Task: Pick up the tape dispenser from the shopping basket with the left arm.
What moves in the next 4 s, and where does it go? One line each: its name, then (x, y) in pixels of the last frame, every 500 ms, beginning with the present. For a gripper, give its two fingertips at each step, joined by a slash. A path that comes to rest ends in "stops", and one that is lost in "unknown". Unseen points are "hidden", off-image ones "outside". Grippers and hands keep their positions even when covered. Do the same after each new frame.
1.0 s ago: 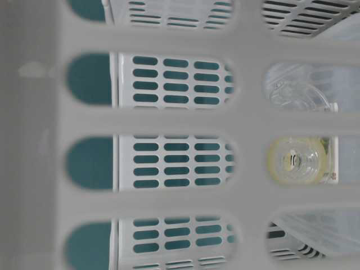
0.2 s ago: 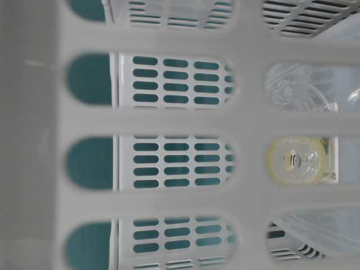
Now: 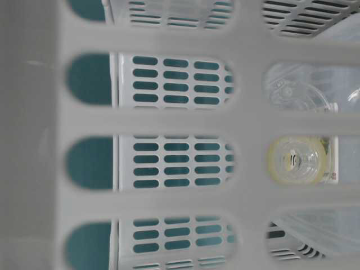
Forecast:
clear tape dispenser with yellow tape: (299, 138) (299, 138) (265, 138) (182, 140) (117, 141) hidden hidden hidden hidden
black gripper: outside outside (181, 163)/(175, 158) (142, 166)/(141, 163) (112, 168)/(115, 166) outside outside outside outside

